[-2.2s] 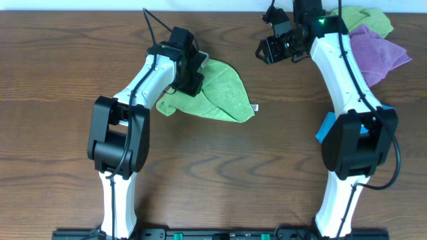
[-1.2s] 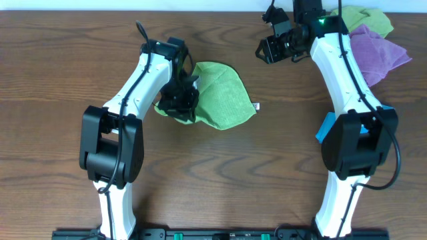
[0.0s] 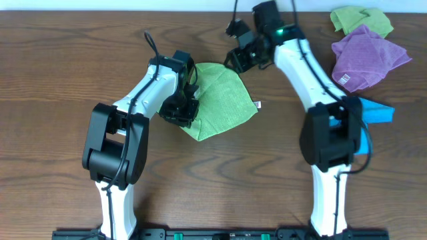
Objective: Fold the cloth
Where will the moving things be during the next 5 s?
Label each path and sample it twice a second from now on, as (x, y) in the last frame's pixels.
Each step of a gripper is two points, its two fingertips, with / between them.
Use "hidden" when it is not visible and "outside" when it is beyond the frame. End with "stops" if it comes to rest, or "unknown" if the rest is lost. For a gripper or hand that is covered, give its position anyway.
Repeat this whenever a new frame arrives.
left gripper: (188, 121)/(184, 120) (187, 127)/(183, 125) (187, 132)/(183, 130) (186, 133)/(182, 132) (187, 133)/(183, 131) (188, 131)/(184, 130) (192, 123)/(188, 121) (198, 113)/(194, 112) (197, 119)/(193, 118) (194, 125)/(190, 124) (186, 134)/(182, 132)
right gripper: (225, 65)/(228, 63) (220, 72)/(222, 70) (219, 73)/(221, 71) (218, 74)/(220, 72) (218, 72)/(221, 70) (219, 71)/(222, 69) (220, 71)/(222, 69) (220, 71)/(222, 69) (220, 71)/(222, 69) (220, 72)/(222, 70) (222, 74)/(224, 72)

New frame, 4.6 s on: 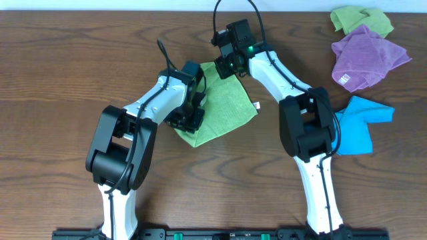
green cloth: (213, 104) (213, 105) (223, 102) (226, 101) (230, 99) (231, 99) (232, 100) (229, 101) (227, 101) (224, 102) (222, 103)
left gripper: (193, 127)/(189, 125) (184, 135)/(180, 134) (186, 127)/(182, 125) (200, 119)/(196, 117) (212, 113)/(208, 112) (209, 120)/(205, 119) (208, 121)/(204, 119) (199, 124)/(195, 122) (191, 127)/(187, 125) (189, 113)/(185, 111) (188, 96)/(184, 94)
right gripper: (220, 73)/(222, 71) (222, 75)/(225, 73) (237, 71)/(240, 69) (242, 71)/(245, 69) (247, 71)/(250, 69) stops

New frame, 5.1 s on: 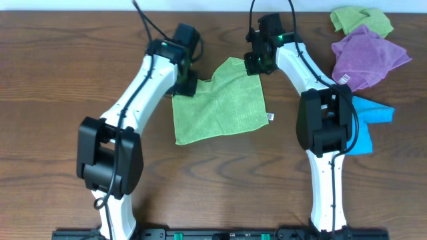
left gripper: (187, 91)/(183, 90) (191, 100)/(187, 99) (197, 107)/(193, 106) (195, 101)/(191, 100) (195, 91)/(191, 90) (195, 85)/(191, 84) stops
right gripper: (250, 71)/(253, 69) (249, 68)/(252, 67) (250, 63)/(253, 61) (253, 65)/(257, 63) (256, 76)/(259, 75) (250, 85)/(254, 83) (248, 89)/(251, 87) (248, 92)/(251, 90) (248, 94)/(252, 92) (248, 100)/(252, 98) (248, 105)/(252, 103)

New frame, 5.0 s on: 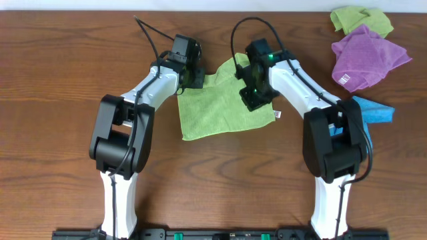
left gripper: (197, 85)/(193, 83) (193, 80)/(189, 79) (185, 76)/(181, 74) (179, 69)/(175, 68) (171, 65)/(167, 64) (175, 78)/(168, 69) (190, 100)/(179, 81) (179, 128)/(164, 115) (185, 131)/(171, 117) (190, 132)/(176, 120) (190, 134)/(179, 125)
right gripper: (248, 105)/(252, 103) (250, 113)/(253, 111) (250, 120)/(253, 118) (245, 120)/(249, 118) (252, 101)/(254, 97) (259, 99)/(263, 90) (262, 114)/(268, 99) (260, 132)/(270, 115) (257, 139)/(268, 122) (255, 139)/(266, 123) (255, 137)/(264, 125)

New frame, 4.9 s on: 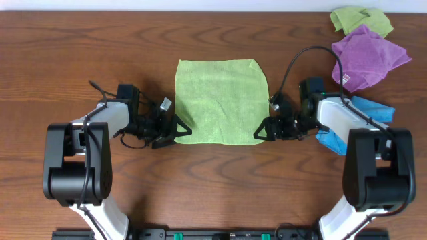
green cloth: (222, 102) (222, 102) (221, 98) (221, 87) (221, 78) stops
left gripper: (191, 133)/(178, 122) (183, 138)/(181, 135) (183, 122)/(181, 119) (180, 88)/(179, 86) (178, 62)/(176, 59) (176, 64)/(171, 58) (174, 66)/(166, 58) (179, 65)/(173, 60) (186, 70)/(182, 69) (189, 77)/(185, 76) (188, 81)/(184, 79)
right gripper: (254, 137)/(265, 123) (260, 138)/(262, 135) (258, 126)/(260, 123) (258, 96)/(260, 93) (258, 72)/(261, 68) (259, 71)/(264, 64) (260, 70)/(268, 59) (259, 66)/(264, 55) (256, 65)/(257, 56) (256, 67)/(258, 57) (256, 71)/(262, 58)

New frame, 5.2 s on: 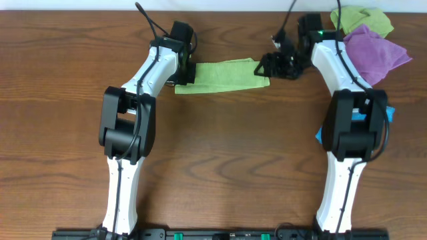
green cloth: (222, 76) (222, 76) (220, 74) (217, 73) (218, 71) (219, 71) (216, 75) (213, 76) (213, 74) stops
left gripper: (188, 81)/(184, 80) (188, 81)/(184, 80) (188, 81)/(184, 80) (188, 81)/(184, 79) (197, 80)/(193, 79) (196, 68)/(192, 66) (160, 49)/(157, 47) (137, 45)/(134, 41) (133, 51)/(130, 43) (159, 60)/(152, 52) (190, 69)/(178, 60)
right gripper: (254, 73)/(263, 59) (254, 74)/(266, 61) (250, 68)/(258, 60) (246, 62)/(250, 58) (238, 60)/(240, 58) (235, 62)/(236, 59) (221, 70)/(222, 68) (210, 73)/(209, 67) (209, 68)/(204, 57) (224, 64)/(219, 50) (240, 63)/(235, 48)

